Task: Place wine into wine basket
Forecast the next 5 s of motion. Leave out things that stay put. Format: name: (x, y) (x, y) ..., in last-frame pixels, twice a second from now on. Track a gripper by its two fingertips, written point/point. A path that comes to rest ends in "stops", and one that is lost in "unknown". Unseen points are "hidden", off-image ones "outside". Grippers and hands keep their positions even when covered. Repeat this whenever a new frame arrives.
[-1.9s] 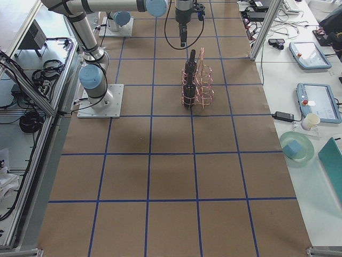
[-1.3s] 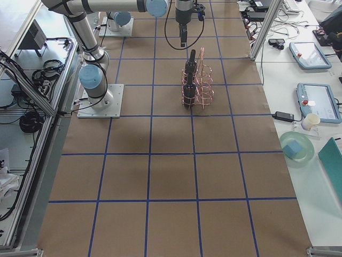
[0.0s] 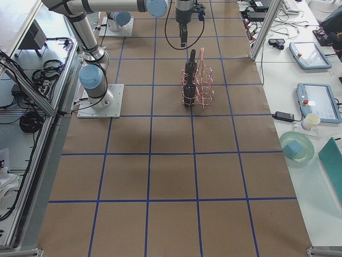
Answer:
dark wine bottle: hidden hidden hidden hidden (174, 27) (171, 29) (166, 32) (165, 33) (165, 34) stops
robot's left gripper: outside outside outside outside (184, 3)/(184, 6) (172, 14)/(171, 16) (166, 17)/(166, 20) (166, 18)/(165, 21) (166, 19)/(165, 22) (167, 17)/(165, 22) (172, 7)/(171, 14)

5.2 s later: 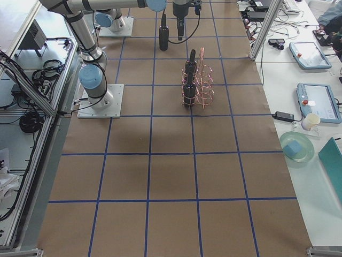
robot's left gripper: (176, 1)/(174, 8) outside outside stops
robot's right gripper: (179, 30)/(179, 40) (170, 17)/(169, 25) (166, 6)/(164, 14) (165, 9)/(163, 15) (165, 14)/(163, 21) (164, 16)/(162, 23) (163, 17)/(161, 23) (163, 18)/(161, 23) (163, 18)/(162, 22) (163, 18)/(162, 21) (163, 15)/(163, 18)

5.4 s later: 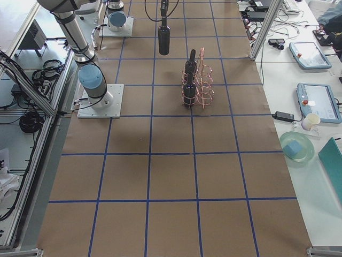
dark wine bottle: (164, 38) (171, 51) (178, 59) (184, 63) (190, 67) (190, 69) (191, 71) (191, 75) (192, 79) stops
robot's right gripper: (164, 18)/(164, 21) (171, 31)/(170, 35) (183, 42)/(182, 46) (189, 48)/(189, 52) (191, 49)/(190, 53) (191, 50)/(191, 54) (192, 52)/(191, 56) (193, 57)/(192, 61) (194, 63)/(193, 67) (193, 65)/(192, 69) (194, 55)/(193, 64)

